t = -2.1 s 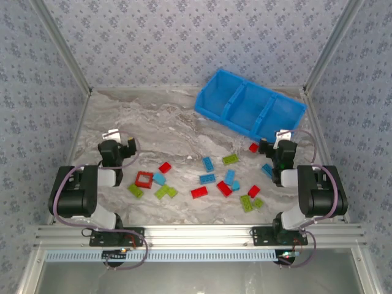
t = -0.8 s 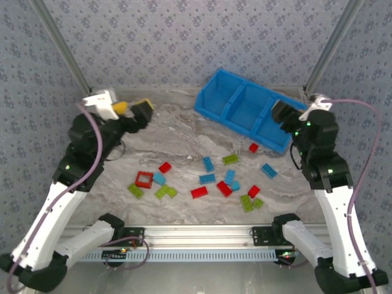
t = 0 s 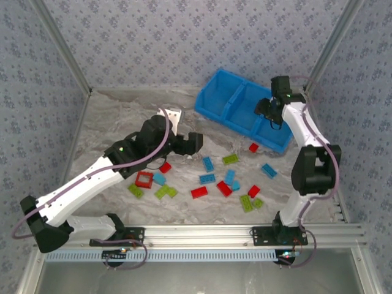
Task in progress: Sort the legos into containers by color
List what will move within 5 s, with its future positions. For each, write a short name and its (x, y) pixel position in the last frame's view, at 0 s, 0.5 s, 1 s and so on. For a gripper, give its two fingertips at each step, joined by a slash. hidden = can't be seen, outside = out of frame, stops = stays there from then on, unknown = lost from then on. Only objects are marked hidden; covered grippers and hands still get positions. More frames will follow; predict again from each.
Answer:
blue three-compartment bin: (250, 110) (248, 110) (222, 113) (198, 117) stops
red window-frame lego: (144, 179) (144, 179) (144, 179) (144, 179) (144, 179) (144, 179) (144, 179) (144, 179) (144, 179) (148, 167) (157, 138)
robot's left gripper: (178, 132)/(200, 136) (180, 133)/(202, 137) (170, 131)/(193, 135) (161, 136)/(184, 139) (161, 139)/(184, 142) (142, 151)/(165, 147) (131, 175)/(145, 162) (140, 177)/(146, 166) (142, 177)/(146, 170) (146, 172)/(146, 172) (153, 127)/(153, 127)
robot's right gripper: (259, 112)/(272, 118) (258, 114)/(264, 117) (237, 115)/(241, 116) (211, 117)/(215, 117) (210, 118)/(215, 118) (212, 106)/(224, 106) (205, 176)/(213, 163) (204, 190)/(212, 176) (204, 187)/(212, 174) (204, 186)/(213, 173) (203, 173)/(214, 161)

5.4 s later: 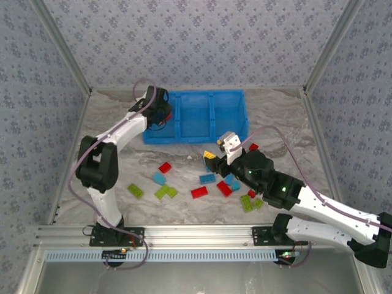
red window-frame lego: (165, 115) (164, 120) stops
long blue lego brick: hidden hidden hidden (269, 171) hidden hidden hidden (244, 143) hidden (225, 126) (225, 126)
robot's left gripper: (165, 111)/(165, 111) (167, 119)/(168, 117) (164, 121)/(168, 117) (199, 110)/(214, 110) (214, 154)/(228, 162) (212, 151)/(227, 159) (214, 152)/(228, 159) (211, 151)/(225, 158) (192, 148)/(209, 154) (179, 155)/(196, 158) (134, 178)/(149, 170)
robot's right gripper: (205, 152)/(218, 143) (210, 147)/(223, 139) (221, 145)/(235, 140) (257, 150)/(273, 158) (256, 172)/(272, 178) (261, 175)/(278, 180) (265, 168)/(276, 172) (261, 161)/(268, 163) (228, 122)/(234, 123) (224, 124)/(233, 125) (219, 110)/(231, 110)

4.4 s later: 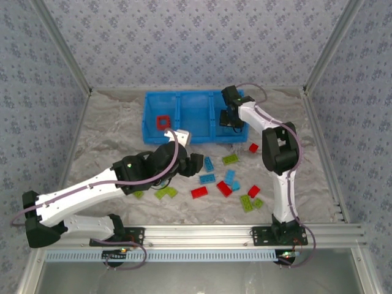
long green lego brick: (135, 191) (135, 191) (135, 191) (135, 191) (144, 174) (178, 138) (197, 121) (194, 127) hidden hidden (194, 127)
robot's left gripper: (182, 152)/(199, 156) (144, 170)/(161, 164) (128, 192)/(141, 179) (130, 197)/(139, 188) (141, 175)/(145, 171) (189, 118)/(194, 117) (193, 123)/(199, 122) (189, 125)/(201, 123) (187, 92)/(203, 90) (179, 150)/(195, 156) (177, 160)/(191, 166)
robot's right gripper: (224, 123)/(233, 124) (222, 114)/(233, 115) (195, 168)/(203, 156) (194, 182)/(201, 169) (193, 180)/(201, 167) (207, 145)/(221, 136) (216, 142)/(230, 135) (222, 143)/(237, 137) (232, 141)/(246, 138) (236, 150)/(248, 152) (234, 152)/(251, 160)

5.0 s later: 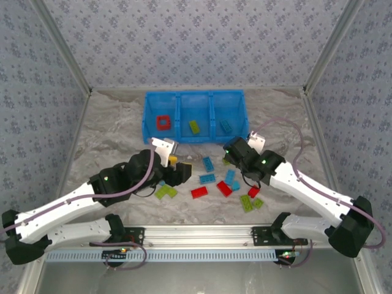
long green lego brick: (230, 159) (230, 159) (230, 162) (217, 145) (205, 137) (194, 134) (185, 132) stops
robot's left gripper: (177, 160)/(190, 166) (185, 162)/(198, 168) (185, 162)/(198, 168) (184, 162)/(198, 168) (160, 148)/(177, 150) (159, 148)/(176, 149) (158, 154)/(175, 156) (152, 159)/(167, 160) (156, 164)/(169, 168) (160, 165)/(171, 169) (161, 161)/(167, 162)
robot's right gripper: (234, 152)/(251, 160) (230, 151)/(242, 162) (226, 155)/(235, 164) (229, 152)/(234, 156) (188, 122)/(194, 122) (185, 121)/(191, 121) (184, 125)/(194, 125) (190, 123)/(197, 121) (198, 189)/(207, 178) (195, 190)/(204, 180) (194, 184)/(202, 175)

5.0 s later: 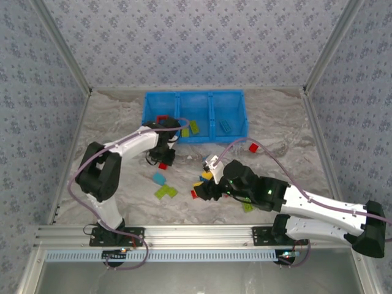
small red lego brick: (163, 164) (160, 129) (158, 119) (155, 131) (152, 133) stops
robot's left gripper: (162, 162)/(167, 163) (155, 114)/(162, 114) (156, 120)/(161, 120) (152, 129)/(157, 130) (150, 130)/(160, 131) (149, 115)/(161, 115) (191, 148)/(203, 152) (210, 173)/(220, 180) (213, 174)/(222, 181) stops
robot's right gripper: (194, 185)/(202, 175) (190, 160)/(200, 152) (188, 155)/(199, 147) (189, 157)/(199, 150) (192, 159)/(203, 152) (211, 161)/(222, 158) (247, 181)/(258, 185) (252, 195)/(263, 202) (253, 197)/(263, 204) stops

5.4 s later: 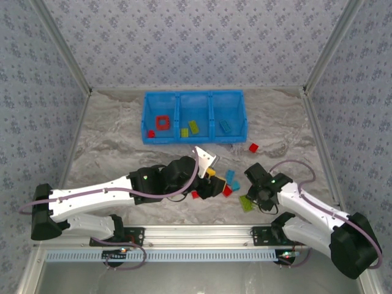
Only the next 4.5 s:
small green lego brick: (256, 202) hidden hidden hidden hidden hidden (205, 126) stops
robot's left gripper: (215, 174)/(224, 181) (211, 170)/(221, 178) (181, 152)/(194, 157) (159, 147)/(172, 150) (161, 150)/(175, 153) (162, 151)/(175, 154) (157, 156)/(171, 158) (176, 177)/(189, 183) (189, 190)/(198, 200) (194, 189)/(201, 198)
robot's right gripper: (252, 197)/(260, 203) (253, 193)/(259, 196) (204, 139)/(211, 139) (195, 120)/(201, 119) (197, 125)/(203, 124) (195, 123)/(204, 121) (187, 105)/(196, 103) (206, 149)/(215, 145) (230, 192)/(237, 184) (225, 192)/(232, 184)

